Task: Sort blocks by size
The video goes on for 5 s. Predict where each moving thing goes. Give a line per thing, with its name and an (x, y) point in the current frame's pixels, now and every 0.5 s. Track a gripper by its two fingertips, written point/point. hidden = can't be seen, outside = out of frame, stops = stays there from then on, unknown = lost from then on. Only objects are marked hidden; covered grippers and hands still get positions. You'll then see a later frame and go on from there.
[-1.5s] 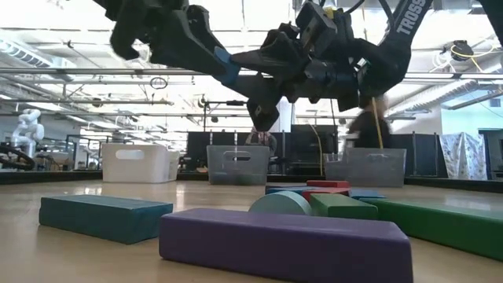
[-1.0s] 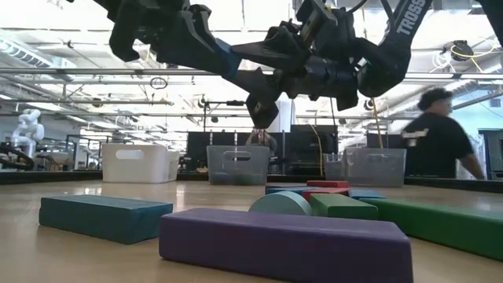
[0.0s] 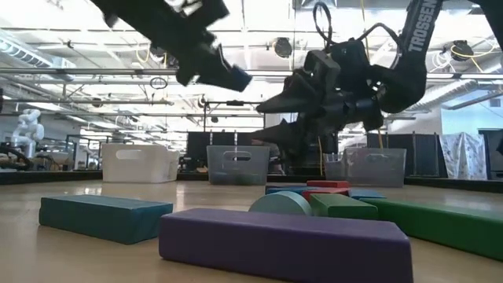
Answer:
red semicircle block: (327, 186) (327, 186) (327, 186) (327, 186) (327, 186) (327, 186) (327, 186) (327, 186) (331, 187) (330, 187) (317, 129)
blue rectangular block: (292, 193) (292, 193) (292, 193) (292, 193) (292, 193) (292, 193) (292, 193) (292, 193) (311, 167) (277, 185) (268, 195)
robot's left gripper: (243, 85)/(244, 89) (240, 111)/(241, 112) (244, 137)/(246, 139) (243, 129)/(246, 131) (245, 123)/(248, 123) (246, 127)/(247, 126) (247, 115)/(248, 112) (247, 113)/(247, 111) (248, 112)/(248, 110) (248, 112)/(248, 111) (259, 97)/(257, 98)
robot's right gripper: (256, 109)/(252, 132) (259, 100)/(255, 124) (260, 104)/(256, 128) (265, 111)/(257, 129) (255, 123)/(248, 140) (277, 116)/(268, 139) (318, 143)/(321, 149) (320, 176)/(327, 177) (320, 191)/(328, 191) (331, 201)/(336, 199) (313, 147)/(316, 150)

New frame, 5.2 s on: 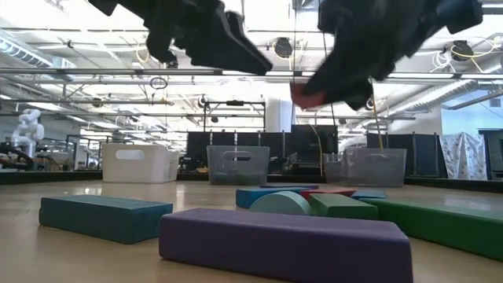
red semicircle block: (309, 94) (295, 55) (283, 37) (278, 27) (279, 25) (287, 13) (279, 50) (255, 107) (244, 138) hidden hidden
robot's left gripper: (271, 70)/(266, 73) (279, 41)/(264, 50) (289, 30)/(274, 42) (289, 27)/(282, 35) (290, 25)/(285, 31) (298, 9)/(295, 16) (292, 49)/(292, 54) (253, 110)/(255, 112) (246, 133)/(250, 136) (241, 132)/(245, 137) (240, 117)/(242, 120)
robot's right gripper: (300, 94)/(300, 105) (287, 44)/(284, 62) (272, 26)/(270, 45) (266, 17)/(265, 36) (266, 15)/(264, 43) (302, 37)/(301, 60) (348, 94)/(352, 104) (345, 122)/(350, 127) (334, 128)/(338, 133) (313, 125)/(315, 129) (271, 136)/(267, 144)

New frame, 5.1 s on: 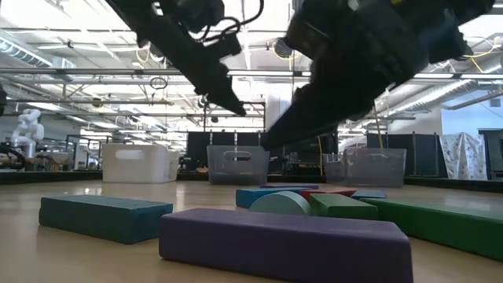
pale teal semicircle block: (281, 205) (281, 205) (280, 205) (277, 199) (280, 164) (289, 100) (280, 51) (278, 40) (277, 34) (285, 30) (286, 53)
robot's left gripper: (241, 114)/(244, 116) (251, 96)/(254, 94) (260, 79)/(263, 75) (261, 81)/(262, 76) (259, 83)/(259, 78) (263, 57)/(254, 55) (284, 38)/(271, 46) (290, 34)/(278, 43) (292, 26)/(286, 30) (298, 16)/(295, 19) (298, 44)/(298, 47)
robot's right gripper: (267, 137)/(263, 145) (271, 175)/(260, 175) (293, 211)/(278, 207) (286, 225)/(277, 218) (288, 151)/(277, 153) (296, 99)/(289, 105) (284, 46)/(277, 61) (282, 30)/(274, 48) (280, 21)/(271, 43) (317, 73)/(308, 93) (351, 129)/(346, 137)

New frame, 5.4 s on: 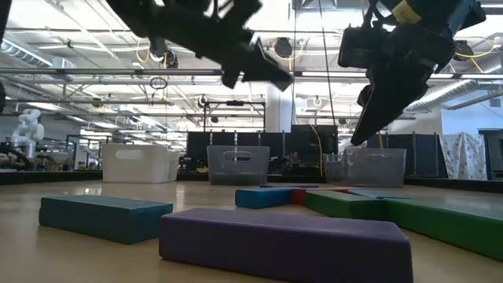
pale teal semicircle block: (281, 80) (248, 118) (237, 136) hidden hidden hidden hidden hidden hidden hidden hidden
dark purple rectangular block: (288, 189) (288, 189) (288, 189) (288, 189) (288, 189) (285, 189) (281, 176) (285, 137) (290, 93) (301, 88) (296, 79)
robot's left gripper: (289, 74)/(290, 77) (252, 115)/(255, 117) (245, 143)/(248, 146) (244, 143)/(249, 147) (253, 126)/(258, 129) (257, 94)/(262, 96) (259, 90)/(263, 92) (259, 87)/(262, 92) (273, 75)/(273, 79) (275, 65)/(281, 58) (280, 76)/(285, 66)
robot's right gripper: (358, 137)/(354, 143) (356, 135)/(352, 142) (346, 152)/(345, 155) (324, 147)/(321, 148) (307, 183)/(296, 175) (302, 201)/(293, 197) (300, 190)/(296, 189) (287, 124)/(285, 125) (301, 99)/(302, 98) (312, 94)/(315, 90) (307, 84)/(309, 79)

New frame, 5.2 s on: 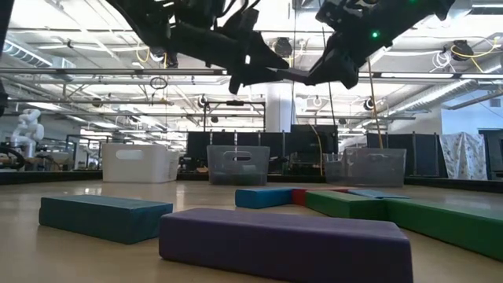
dark purple rectangular block: (295, 75) (294, 73) (294, 71) (296, 72) (302, 77) (318, 94) (343, 119) (355, 137) hidden hidden hidden
robot's left gripper: (283, 77)/(288, 66) (290, 70)/(293, 63) (289, 71)/(292, 62) (292, 71)/(294, 66) (294, 69)/(296, 65) (315, 94)/(317, 91) (336, 117)/(339, 115) (348, 132)/(352, 130) (348, 133)/(354, 131) (335, 119)/(339, 115) (302, 96)/(300, 93)
robot's right gripper: (306, 82)/(308, 78) (305, 80)/(307, 76) (307, 77)/(309, 73) (308, 79)/(311, 74) (317, 78)/(322, 71) (343, 43)/(355, 34) (351, 23)/(364, 19) (355, 16)/(368, 14) (355, 17)/(368, 14) (355, 11)/(365, 11) (388, 58)/(390, 64)

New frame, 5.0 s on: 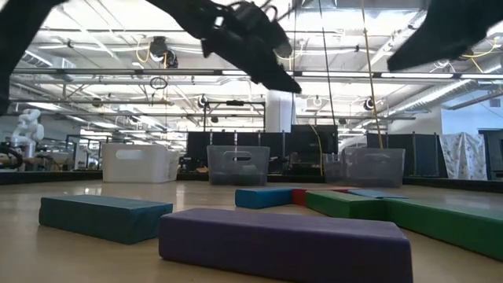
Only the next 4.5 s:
red rectangular block: (321, 196) (321, 196) (321, 196) (323, 188) (326, 169) (329, 149) (342, 134) (356, 128) (360, 149) (362, 162)
robot's left gripper: (301, 93)/(298, 89) (283, 110)/(271, 103) (288, 104)/(273, 97) (288, 104)/(273, 97) (288, 107)/(273, 100) (265, 148)/(252, 148) (271, 160)/(260, 160) (272, 184)/(260, 187) stops
robot's right gripper: (388, 63)/(390, 69) (385, 127)/(378, 132) (359, 174)/(347, 173) (353, 192)/(337, 189) (339, 203)/(329, 199) (347, 162)/(342, 161) (352, 120)/(351, 120) (367, 128)/(371, 127) (367, 144)/(373, 143) (363, 144)/(371, 143)

